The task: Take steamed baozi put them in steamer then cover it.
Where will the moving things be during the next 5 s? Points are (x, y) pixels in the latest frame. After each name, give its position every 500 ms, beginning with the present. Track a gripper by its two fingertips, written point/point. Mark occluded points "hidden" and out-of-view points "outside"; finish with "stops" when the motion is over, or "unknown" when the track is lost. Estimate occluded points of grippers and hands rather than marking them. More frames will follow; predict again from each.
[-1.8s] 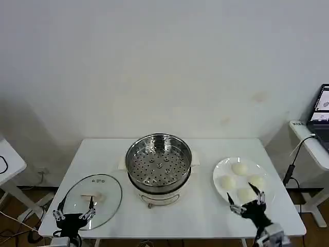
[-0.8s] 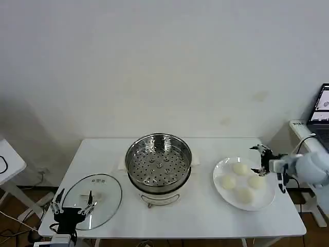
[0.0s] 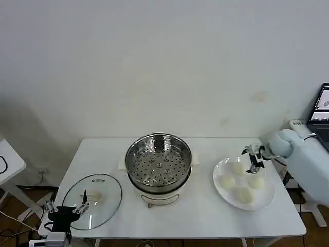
white baozi: (240, 169) (240, 169) (239, 168) (239, 161) (228, 141) (195, 127) (165, 135) (157, 143) (156, 148) stops
robot's left gripper: (62, 185)/(85, 187) (59, 187)/(83, 188) (60, 187)/(84, 188) (63, 186)/(86, 188) (63, 185)/(86, 188) (60, 187)/(84, 189) (54, 192)/(78, 193) (51, 192)/(76, 193) (50, 192)/(75, 193) (50, 191)/(75, 192) (55, 186)/(80, 187)
robot's right gripper: (241, 172)/(238, 157) (240, 175)/(237, 161) (240, 175)/(238, 164) (241, 166)/(237, 154) (223, 138)/(219, 125) (180, 135)/(173, 123) (164, 145)/(153, 137) (162, 151)/(150, 146) (161, 153)/(149, 149) (163, 149)/(148, 144) (186, 139)/(172, 128)

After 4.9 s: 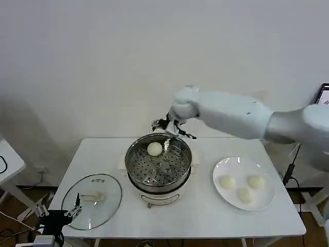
white baozi: (227, 182) (227, 182) (227, 182) (227, 182) (227, 182) (227, 182) (226, 181) (232, 171) (214, 145) (172, 140) (144, 154)
robot's left gripper: (55, 187)/(80, 189) (61, 182)/(86, 185) (63, 181)/(88, 185) (62, 183)/(86, 186) (60, 184)/(84, 187) (59, 184)/(83, 187) (59, 184)/(83, 188) (61, 182)/(85, 185) (61, 180)/(85, 183) (59, 177)/(84, 180) (57, 174)/(83, 177)
robot's right gripper: (178, 138)/(164, 129) (222, 156)/(212, 141) (239, 181)/(232, 164) (236, 189)/(230, 174) (227, 189)/(221, 175) (226, 191)/(221, 177) (228, 189)/(224, 177) (229, 173)/(225, 161) (202, 147)/(199, 134) (160, 153)/(157, 139) (139, 166)/(137, 153)

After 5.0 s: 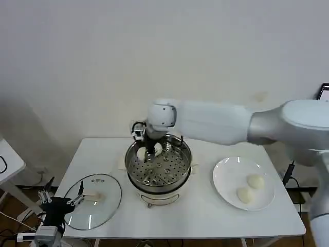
white baozi: (144, 154) (139, 163) stops
robot's left gripper: (57, 174)/(83, 177) (57, 174)/(82, 177) (57, 175)/(82, 178) (58, 175)/(83, 178) (59, 175)/(84, 178) (62, 177)/(86, 181) (64, 180)/(88, 184) (62, 182)/(85, 186) stops
robot's right gripper: (139, 166)/(137, 153) (137, 172)/(134, 159) (137, 172)/(134, 156) (144, 168)/(141, 152) (180, 155)/(175, 138) (230, 169)/(223, 151) (257, 195)/(249, 177) (255, 204)/(248, 186) (250, 204)/(244, 187) (248, 204)/(242, 188) (247, 203)/(242, 190)

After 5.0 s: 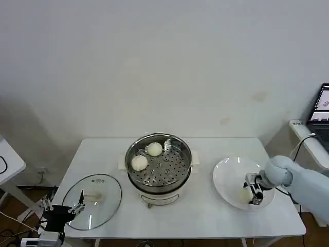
white baozi: (247, 196) (249, 190) (238, 160) (198, 147) (169, 150) (159, 169) (158, 176) stops
robot's left gripper: (60, 183)/(84, 187) (60, 182)/(84, 186) (59, 181)/(83, 185) (53, 182)/(77, 186) (47, 186)/(72, 188) (45, 188)/(70, 190) (45, 188)/(70, 190) (45, 187)/(70, 189) (45, 184)/(70, 186) (50, 178)/(75, 182) (55, 179)/(79, 183)
robot's right gripper: (247, 203)/(242, 190) (248, 196)/(244, 182) (232, 160)/(228, 146) (192, 143)/(185, 130) (168, 164)/(156, 154) (164, 178)/(150, 171) (164, 184)/(150, 179) (166, 185)/(149, 178) (173, 167)/(157, 158) (213, 154)/(201, 139) (256, 171)/(248, 155)

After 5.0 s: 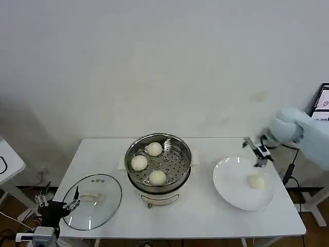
white baozi: (256, 182) (256, 182) (256, 182) (256, 182) (256, 179) (246, 162) (223, 145) (201, 151) (178, 156) (172, 158) (172, 158)
robot's right gripper: (256, 171)/(248, 155) (267, 188)/(261, 172) (264, 190)/(259, 174) (258, 190)/(254, 176) (257, 188)/(254, 177) (246, 165)/(244, 153) (208, 146)/(205, 133) (176, 156)/(173, 142) (173, 165)/(172, 152) stops

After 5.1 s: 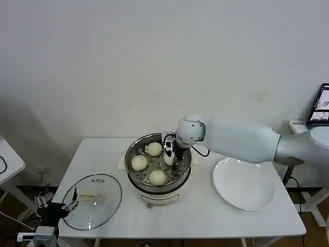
robot's left gripper: (53, 181)/(77, 184) (52, 181)/(76, 185) (53, 182)/(77, 185) (57, 183)/(80, 186) (58, 187)/(78, 194) (74, 188)/(86, 199) (83, 190)/(90, 202) (86, 189)/(91, 201) (86, 186)/(91, 198) (88, 182)/(92, 193) (91, 185)/(91, 185)
robot's right gripper: (171, 166)/(170, 154) (173, 163)/(171, 147) (172, 154)/(173, 137) (181, 141)/(191, 124) (224, 145)/(242, 136) (254, 170)/(275, 165) (259, 181)/(281, 178) (257, 187)/(278, 183) (252, 190)/(273, 187) stops

